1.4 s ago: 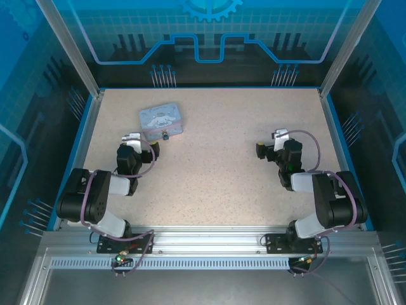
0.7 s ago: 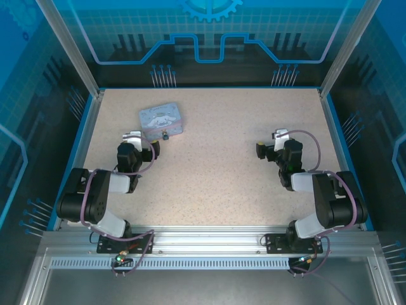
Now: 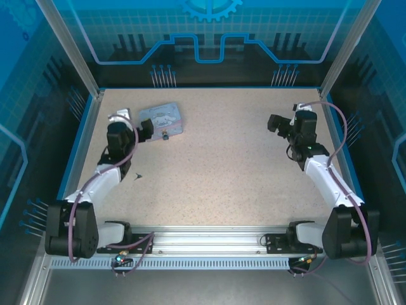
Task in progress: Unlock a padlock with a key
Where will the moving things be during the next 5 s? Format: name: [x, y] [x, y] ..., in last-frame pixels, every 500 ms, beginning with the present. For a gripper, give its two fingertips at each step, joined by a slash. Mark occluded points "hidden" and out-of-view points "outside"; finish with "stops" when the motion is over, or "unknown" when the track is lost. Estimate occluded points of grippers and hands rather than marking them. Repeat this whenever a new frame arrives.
blue and pink tin box: [161, 121] [161, 121] [162, 121] [162, 121] [180, 125] [199, 129] [217, 132] [217, 132] [218, 135] [217, 147] [218, 151]
small padlock: [166, 135] [166, 135] [166, 135] [166, 135] [183, 139] [200, 143] [218, 147] [217, 148] [217, 151] [216, 163] [217, 168]
robot's left gripper: [120, 123]/[142, 118] [127, 106]/[149, 99] [134, 107]/[154, 104] [138, 112]/[158, 108] [162, 118]/[181, 113] [186, 125]/[206, 120] [186, 126]/[205, 120] [194, 125]/[211, 116] [197, 132]/[214, 123] [195, 146]/[213, 139] [196, 151]/[214, 143]
robot's right gripper: [277, 117]/[299, 125] [243, 144]/[263, 148] [231, 147]/[251, 149] [230, 143]/[251, 145] [235, 141]/[255, 146] [254, 139]/[272, 149] [241, 123]/[255, 134] [231, 125]/[241, 135] [231, 128]/[239, 137] [228, 144]/[237, 153] [227, 147]/[239, 159]

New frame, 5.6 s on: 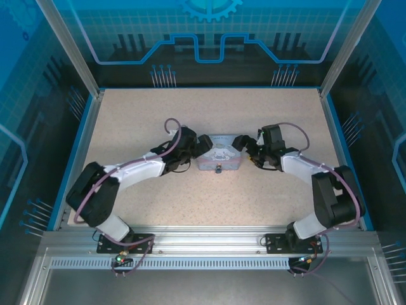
small metal key: hidden [138, 176] [138, 176] hidden hidden hidden hidden [196, 138] [205, 136] [212, 132] [215, 124]
robot's left gripper: [188, 149]/[206, 139] [141, 157]/[156, 140] [129, 173]/[137, 160] [132, 180]/[138, 171] [132, 178]/[138, 171] [135, 173]/[136, 172] [147, 152]/[147, 152] [196, 136]/[196, 136] [202, 132]/[203, 132] [209, 126]/[209, 126] [213, 121]/[213, 121]
robot's right gripper: [235, 143]/[248, 156] [236, 144]/[251, 155] [233, 148]/[248, 158] [236, 143]/[251, 153] [236, 144]/[252, 154] [237, 144]/[253, 154] [235, 139]/[251, 148] [228, 136]/[240, 146] [223, 132]/[231, 144] [222, 135]/[229, 143] [229, 143]/[238, 144]

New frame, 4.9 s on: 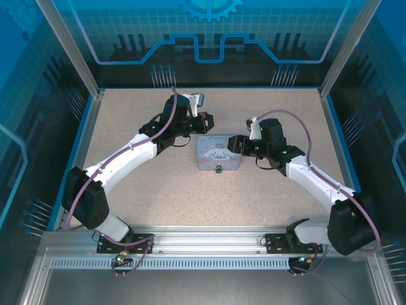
small metal key: [215, 124] hidden hidden hidden [223, 139] [223, 139] [221, 142] [217, 149] [216, 149] hidden hidden
robot's left gripper: [212, 117]/[212, 117] [214, 134]/[215, 134] [218, 134]/[218, 134] [218, 134]/[218, 134] [220, 133]/[220, 133] [220, 134]/[220, 134] [221, 135]/[221, 134] [217, 130]/[225, 128] [198, 137]/[206, 133] [171, 133]/[180, 127] [168, 133]/[176, 127]
robot's right gripper: [228, 141]/[237, 143] [226, 138]/[233, 137] [221, 138]/[227, 137] [220, 138]/[226, 137] [223, 146]/[231, 144] [222, 143]/[229, 140] [223, 140]/[225, 139] [224, 141]/[225, 141] [225, 143]/[231, 143] [213, 144]/[222, 143] [214, 146]/[222, 145]

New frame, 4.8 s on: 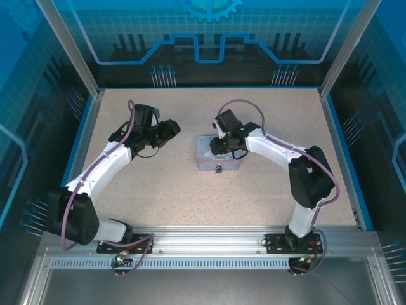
small metal key: hidden [216, 149] hidden [221, 146] [223, 145] [225, 142] [227, 141] [227, 141] [227, 142] [226, 139] [223, 136]
robot's left gripper: [168, 133]/[176, 127] [168, 132]/[177, 126] [169, 132]/[177, 126] [182, 136]/[189, 129] [208, 136]/[211, 128] [217, 138]/[219, 131] [220, 140]/[222, 136] [221, 141]/[222, 138] [223, 140]/[224, 137] [224, 139]/[224, 139] [219, 125]/[219, 125]
robot's right gripper: [215, 147]/[224, 145] [214, 146]/[220, 144] [216, 145]/[216, 144] [221, 135]/[221, 135] [228, 142]/[228, 143] [230, 139]/[230, 140] [232, 137]/[232, 138] [232, 139]/[233, 139] [233, 139]/[233, 139] [232, 137]/[234, 140] [243, 129]/[249, 137]

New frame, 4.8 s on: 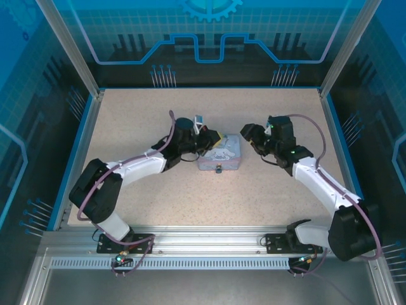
small metal key: [224, 137] [222, 134] [221, 131] [220, 129] [220, 128] [221, 129] [221, 128] [222, 128] [222, 130] [221, 130] [232, 135]
robot's left gripper: [221, 134]/[221, 134] [215, 124]/[215, 124] [217, 130]/[217, 130] [219, 125]/[219, 125] [219, 124]/[219, 124] [219, 124]/[219, 124] [219, 123]/[219, 123] [219, 123]/[219, 123] [220, 124]/[220, 124] [220, 124]/[220, 124] [202, 123]/[209, 118]
robot's right gripper: [243, 129]/[249, 138] [234, 131]/[239, 135] [226, 125]/[229, 129] [220, 126]/[222, 129] [222, 126]/[224, 128] [223, 125]/[225, 127] [223, 126]/[224, 127] [224, 126]/[224, 126] [225, 129]/[225, 129] [225, 129]/[225, 130] [234, 135]/[234, 135]

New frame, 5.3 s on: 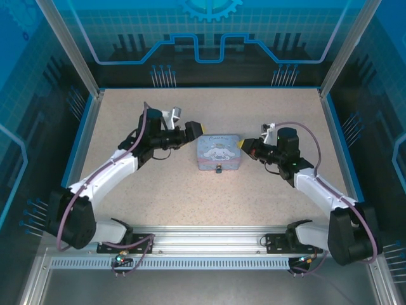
small metal key: [238, 143] [240, 146] [244, 149] [251, 148] [248, 150] [237, 150] [236, 149] [235, 159] [233, 165] [231, 163] [232, 153]
robot's left gripper: [190, 134]/[204, 127] [178, 163]/[197, 157] [179, 167]/[196, 162] [192, 173]/[209, 171] [202, 171]/[219, 169] [200, 161]/[216, 157] [200, 163]/[215, 160] [200, 168]/[215, 166] stops
robot's right gripper: [240, 143]/[240, 143] [242, 146]/[243, 146] [247, 148]/[247, 148] [250, 146]/[251, 146] [255, 149]/[255, 150] [238, 150]/[238, 150] [241, 144]/[241, 144] [237, 157]/[238, 158] [237, 165]/[237, 165] [234, 161]/[234, 161] [236, 160]/[237, 160]

